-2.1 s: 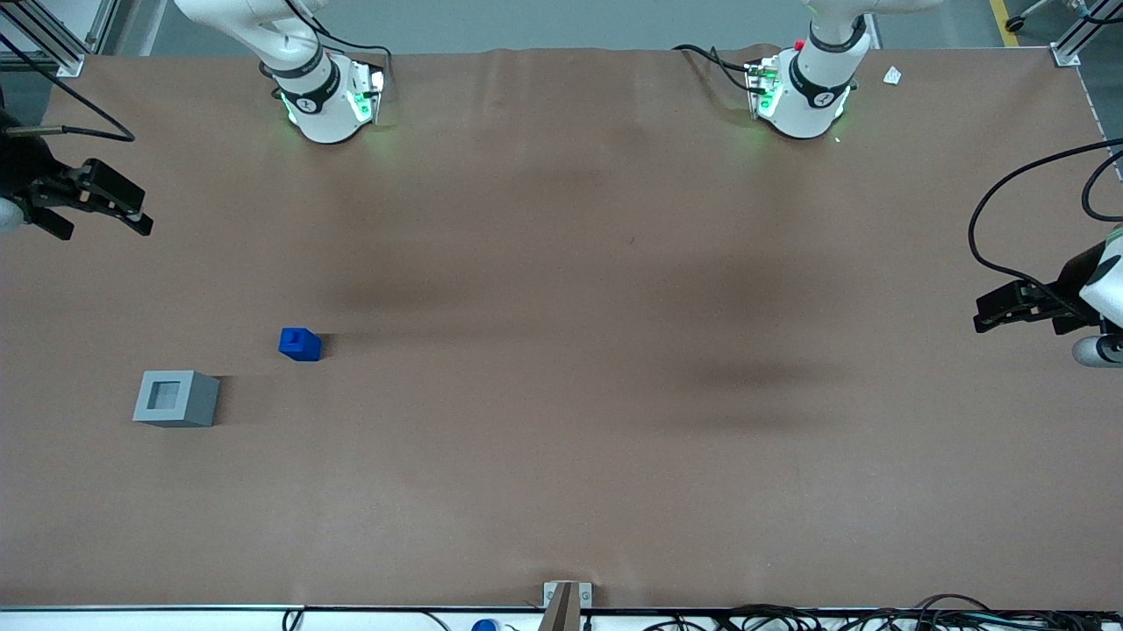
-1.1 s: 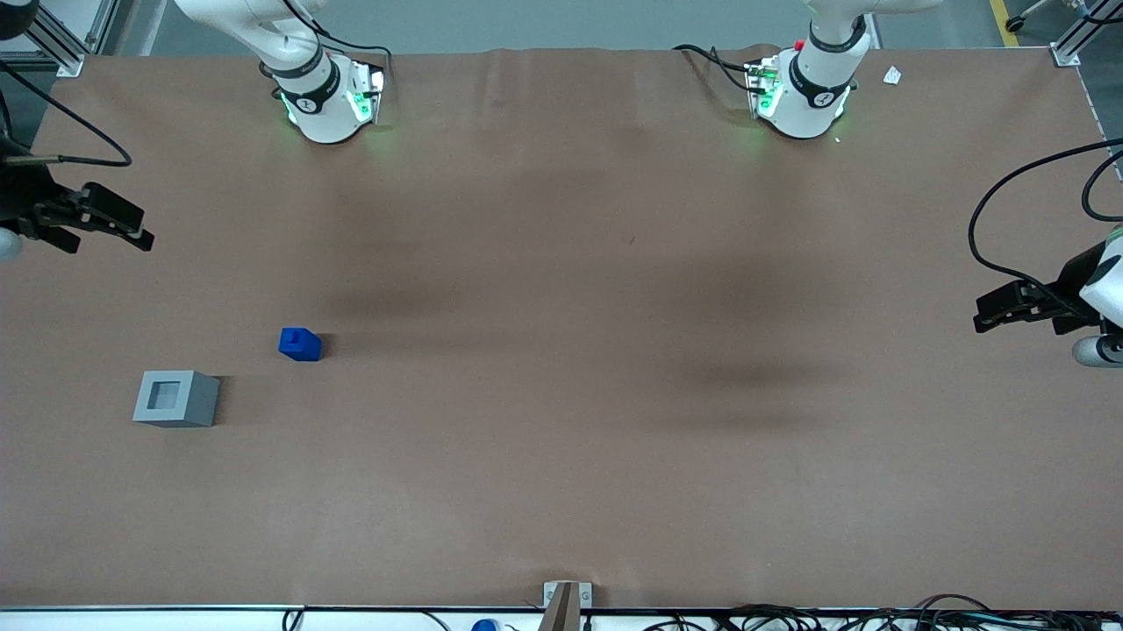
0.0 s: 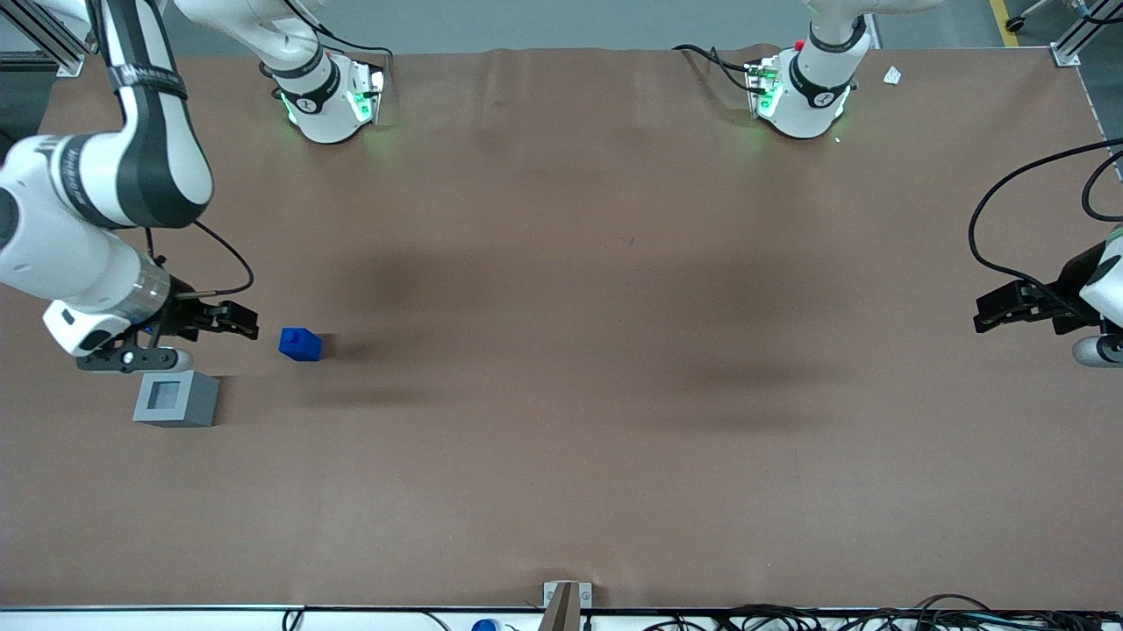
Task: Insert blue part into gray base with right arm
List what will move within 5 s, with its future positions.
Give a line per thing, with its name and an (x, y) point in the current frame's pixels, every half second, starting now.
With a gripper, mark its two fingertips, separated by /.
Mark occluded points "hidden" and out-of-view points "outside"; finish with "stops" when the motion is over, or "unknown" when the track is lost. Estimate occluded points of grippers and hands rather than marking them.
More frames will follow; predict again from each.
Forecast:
blue part: (300, 344) (300, 344) (300, 344) (300, 344) (300, 344) (300, 344) (300, 344) (268, 350) (199, 361) (156, 374) (140, 381)
gripper: (201, 336)/(256, 334) (235, 337)/(284, 337) (252, 339)/(294, 339) (268, 344)/(308, 343) (272, 342)/(311, 342) (278, 340)/(314, 340) (285, 340)/(309, 340) (257, 346)/(281, 347) (179, 359)/(206, 361) (131, 370)/(159, 371) (119, 376)/(146, 378)

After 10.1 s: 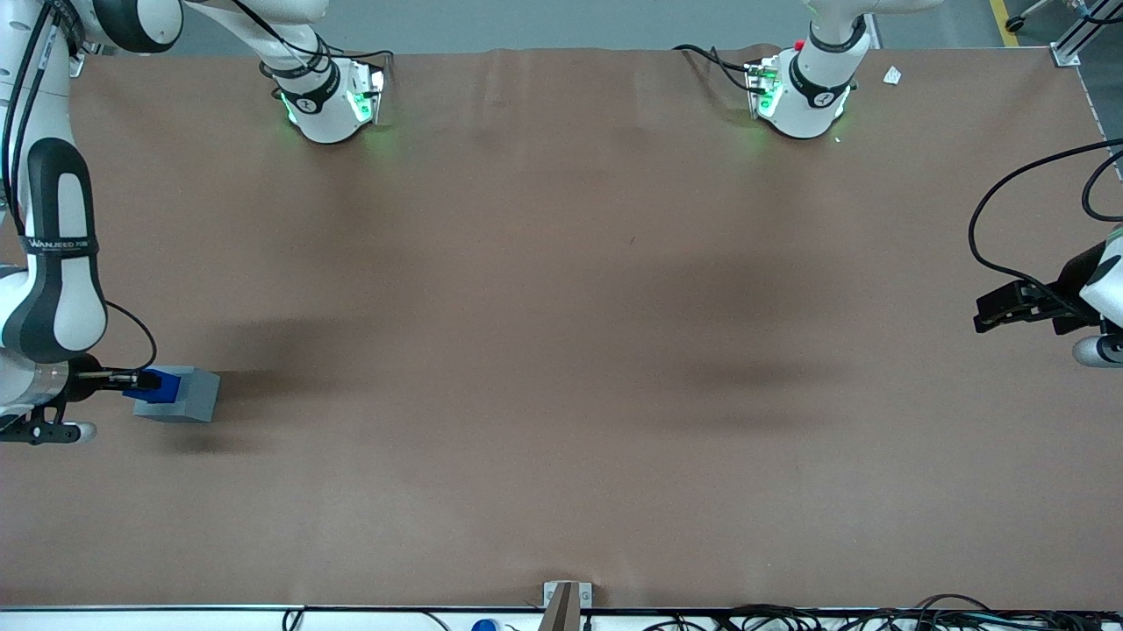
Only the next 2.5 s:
gripper: (133, 383)/(159, 383) (130, 384)/(167, 385) (108, 389)/(158, 389) (46, 342)/(110, 335) (46, 281)/(114, 275) (68, 233)/(137, 225)

